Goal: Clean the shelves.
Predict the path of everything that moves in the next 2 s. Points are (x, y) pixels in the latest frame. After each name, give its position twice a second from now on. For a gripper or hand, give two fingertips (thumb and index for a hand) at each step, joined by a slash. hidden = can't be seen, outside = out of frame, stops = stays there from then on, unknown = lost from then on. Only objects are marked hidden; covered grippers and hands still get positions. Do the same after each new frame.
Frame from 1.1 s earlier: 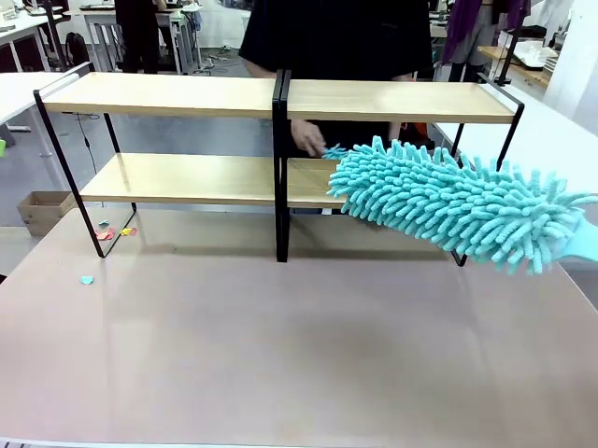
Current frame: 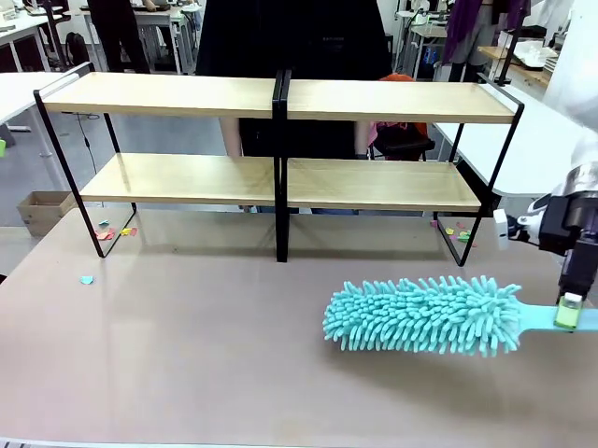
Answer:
turquoise microfiber duster: (448, 316) (447, 329) (439, 322) (430, 337) (430, 337)
human hand on the left: (250, 198)/(246, 207) (250, 198)/(246, 207) (259, 194)/(254, 204) (269, 190)/(264, 202) (271, 190)/(266, 202)
human hand on the right: (351, 189)/(355, 201) (350, 189)/(354, 201) (330, 177)/(331, 190) (360, 179)/(362, 191) (356, 179)/(358, 191)
robot's right gripper: (571, 333)/(572, 330) (560, 338)/(559, 314) (542, 309)/(537, 291) (551, 261)/(550, 238) (591, 229)/outside

